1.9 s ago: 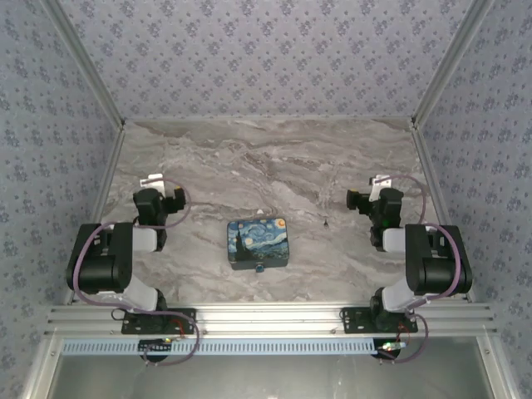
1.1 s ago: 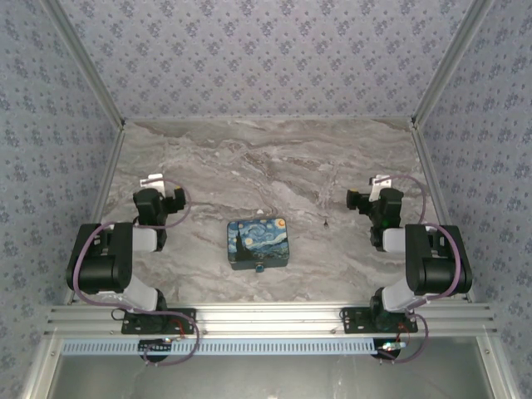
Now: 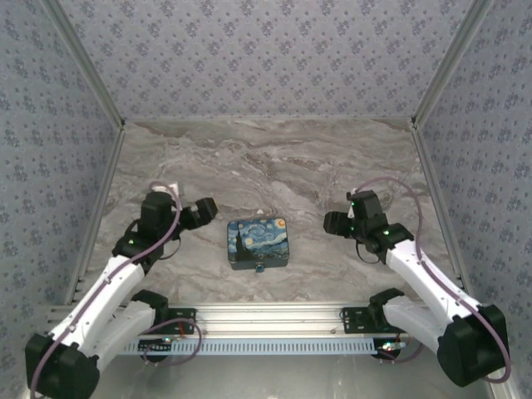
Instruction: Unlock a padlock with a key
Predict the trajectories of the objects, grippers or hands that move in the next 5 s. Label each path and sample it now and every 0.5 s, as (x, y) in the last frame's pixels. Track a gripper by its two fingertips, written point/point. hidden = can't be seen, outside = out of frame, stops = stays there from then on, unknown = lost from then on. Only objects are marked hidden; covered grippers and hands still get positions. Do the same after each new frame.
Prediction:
robot's left gripper: (186, 210)/(210, 202) (214, 222)/(240, 217) (210, 217)/(237, 212) (210, 218)/(237, 212) (209, 218)/(236, 212) (207, 217)/(234, 211) (219, 218)/(242, 207) (246, 214)/(251, 194) (260, 213)/(259, 195) (264, 212)/(263, 196) (264, 210)/(263, 197)
robot's right gripper: (329, 219)/(349, 222) (331, 225)/(341, 228) (325, 220)/(332, 222) (324, 222)/(330, 224) (326, 223)/(329, 224) (326, 224)/(326, 224) (325, 217)/(326, 217) (306, 202)/(306, 202) (282, 190)/(283, 190) (264, 196)/(265, 196) (262, 202)/(262, 202)

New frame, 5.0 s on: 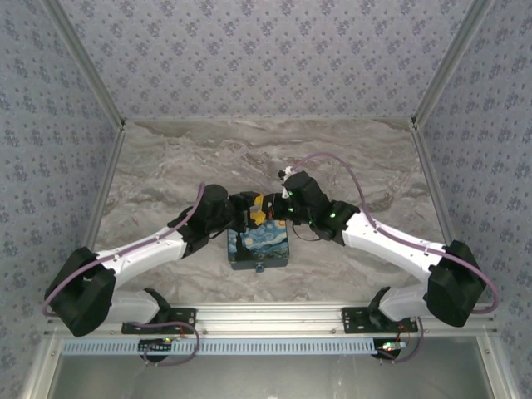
small metal key: hidden hidden hidden hidden (244, 181) (248, 181) (254, 180) (261, 180) (262, 180) (269, 183) (295, 199)
robot's left gripper: (264, 210)/(263, 197) (264, 207)/(263, 198) (264, 208)/(263, 202) (261, 205)/(261, 204) (244, 187)/(244, 186) (244, 161)/(244, 161) (258, 167)/(259, 167) (259, 166)/(259, 166) (258, 166)/(259, 166) (238, 167)/(250, 168) (215, 203)/(243, 204)
robot's right gripper: (262, 202)/(262, 202) (262, 203)/(263, 203) (264, 205)/(264, 205) (268, 207)/(268, 207) (269, 203)/(273, 204) (281, 190)/(287, 188) (267, 180)/(269, 176) (262, 181)/(263, 180) (266, 178)/(266, 178) (274, 183)/(274, 183) (306, 204)/(306, 204)

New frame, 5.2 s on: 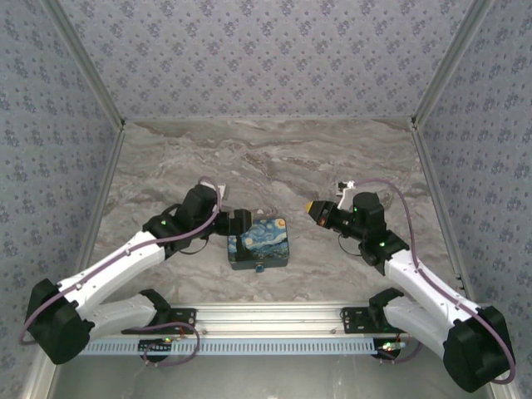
small metal key: (306, 205) (297, 204) (277, 204) (274, 201) (271, 199) stops
robot's left gripper: (219, 215)/(246, 216) (249, 207)/(266, 206) (261, 194)/(271, 192) (267, 194)/(271, 193) (268, 193)/(268, 193) stops
robot's right gripper: (307, 205)/(307, 205) (301, 204)/(301, 204) (280, 203)/(280, 203) (274, 200)/(274, 200) (273, 197)/(274, 197) (274, 196)/(276, 196) (269, 198)/(270, 198) stops

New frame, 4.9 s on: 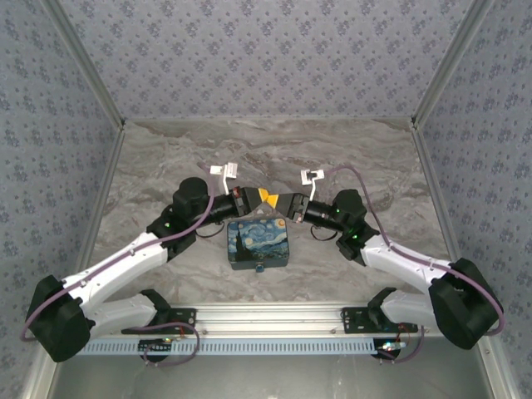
small metal key: (268, 198) (269, 198) hidden hidden hidden hidden (319, 218) (286, 202) (268, 189) (267, 194) (265, 197)
Starry Night tin box: (258, 244) (258, 244) (258, 244) (258, 244) (255, 235) (254, 218) (254, 207) stops
small blue padlock: (259, 268) (259, 268) (259, 268) (259, 268) (255, 258) (253, 240) (254, 228) stops
robot's left gripper: (265, 191)/(265, 191) (256, 192)/(265, 191) (231, 205)/(254, 206) (255, 233)/(278, 236) (258, 228)/(281, 229) (254, 208)/(276, 209) (255, 192)/(276, 194) (226, 201)/(247, 205) (222, 227)/(243, 228) (233, 231)/(251, 231) (242, 228)/(257, 229)
robot's right gripper: (268, 198)/(268, 197) (272, 198)/(272, 198) (305, 212)/(305, 212) (328, 219)/(329, 219) (330, 221)/(330, 222) (329, 222)/(330, 222) (324, 222)/(324, 222) (290, 205)/(290, 205) (270, 187)/(271, 188) (269, 193)/(269, 193) (267, 198)/(267, 198)

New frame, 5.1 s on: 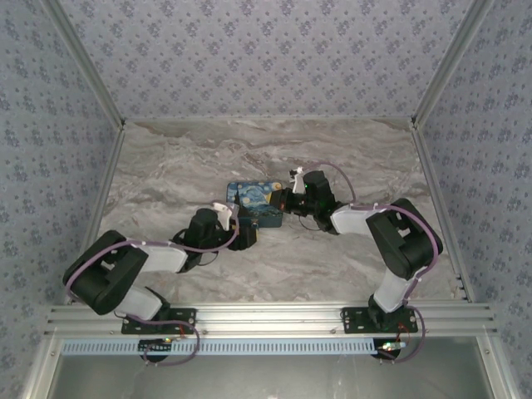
small metal key: (265, 198) (264, 198) (263, 199) (264, 200) (266, 202) (268, 216) (271, 232) (270, 233) (271, 229) stops
Starry Night tin box: (254, 204) (255, 203) (255, 201) (257, 199) (258, 199) (259, 199) (261, 200) (263, 200) stops
small blue padlock: (254, 226) hidden hidden hidden hidden hidden hidden (259, 213) (262, 212) stops
robot's left gripper: (242, 228)/(257, 230) (245, 226)/(260, 230) (247, 222)/(261, 225) (248, 218)/(258, 220) (251, 218)/(256, 219) (248, 222)/(254, 222) (249, 219)/(256, 218) (254, 217)/(259, 216) (258, 219)/(262, 216) (261, 219)/(264, 217) (262, 218)/(266, 215)
robot's right gripper: (267, 198)/(267, 198) (266, 198)/(266, 198) (265, 198)/(265, 199) (265, 199)/(265, 199) (268, 202)/(268, 202) (281, 218)/(281, 218) (278, 236)/(278, 236) (271, 235)/(272, 234) (275, 231)/(275, 231) stops

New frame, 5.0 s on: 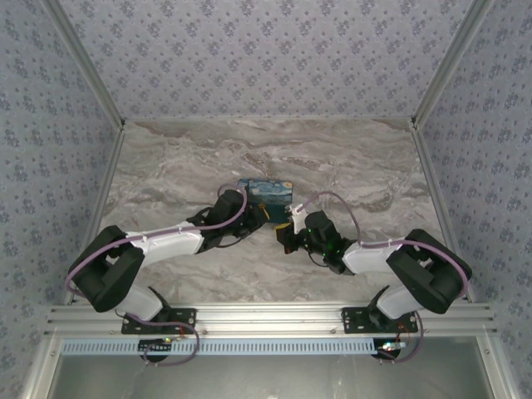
small metal key: (273, 225) (273, 224) (273, 222) (273, 221) (273, 219) (273, 218) (274, 218) (274, 217) (273, 215) (271, 213) (269, 212)
robot's right gripper: (275, 228)/(275, 228) (274, 227)/(275, 226) (275, 225)/(275, 225) (275, 224)/(276, 224) (274, 224)/(275, 223) (276, 221)/(277, 221) (276, 221)/(277, 221) (277, 220)/(277, 220) (277, 217)/(277, 217) (272, 216)/(273, 216) (272, 216)/(272, 215)

